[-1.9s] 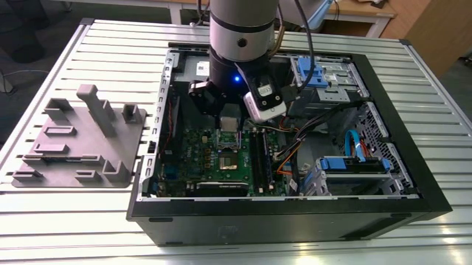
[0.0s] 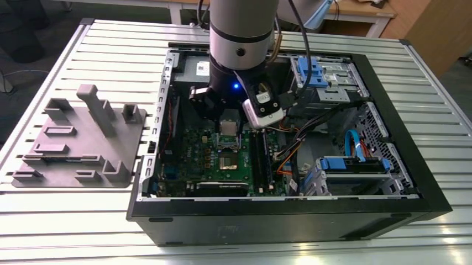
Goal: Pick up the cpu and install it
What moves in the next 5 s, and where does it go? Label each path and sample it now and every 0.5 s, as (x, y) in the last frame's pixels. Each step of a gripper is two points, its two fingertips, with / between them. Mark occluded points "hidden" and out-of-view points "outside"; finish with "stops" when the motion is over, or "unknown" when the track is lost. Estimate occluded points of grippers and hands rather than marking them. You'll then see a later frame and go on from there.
square silver CPU: (229, 128) (229, 128) (229, 128) (229, 129) (229, 129) (228, 130) (228, 130) (228, 131) (228, 133) (228, 137) (228, 141)
gripper: (240, 135)/(221, 135) (240, 135)/(221, 135) (240, 136)/(221, 135) (240, 136)/(221, 135) (240, 136)/(221, 136) (240, 136)/(221, 136) (240, 136)/(221, 136) (240, 138)/(221, 137) (240, 140)/(221, 140) (240, 144)/(221, 144) (239, 148)/(221, 147)

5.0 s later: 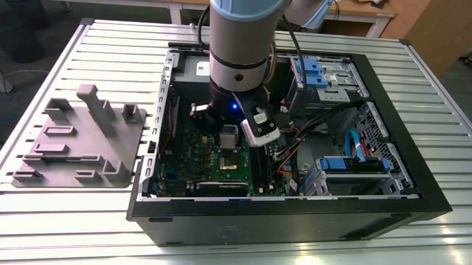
square silver CPU: (228, 141) (227, 144) (227, 147) (227, 150) (227, 154) (226, 157) stops
gripper: (239, 148)/(221, 147) (239, 151)/(221, 151) (239, 154)/(221, 154) (239, 157)/(221, 157) (239, 160)/(221, 160) (239, 164)/(221, 163) stops

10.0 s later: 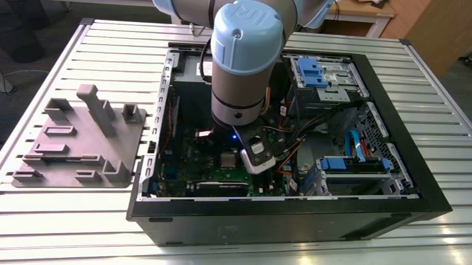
gripper: (241, 167)/(220, 167) (241, 165)/(220, 165) (242, 163)/(220, 163) (242, 163)/(220, 163) (239, 163)/(223, 163) (234, 163)/(228, 163) (231, 163)/(231, 163) stops

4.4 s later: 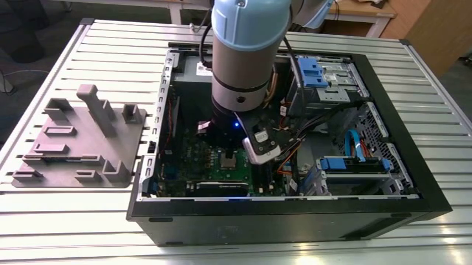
gripper: (232, 160)/(231, 160) (233, 160)/(233, 160) (234, 160)/(234, 160) (236, 160)/(236, 160) (237, 160)/(237, 160) (239, 160)/(239, 160) (242, 160)/(241, 160) (246, 159)/(246, 159) (248, 157)/(248, 157) (249, 154)/(248, 154) (250, 153)/(249, 153)

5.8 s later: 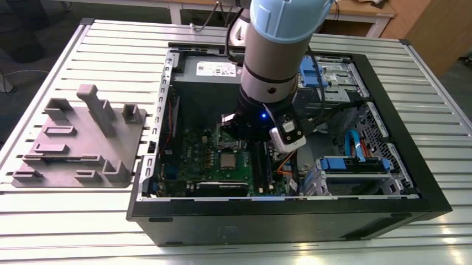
gripper: (251, 152)/(251, 152) (252, 152)/(252, 152) (252, 149)/(252, 149) (252, 146)/(252, 146) (252, 143)/(252, 143) (252, 140)/(251, 140) stops

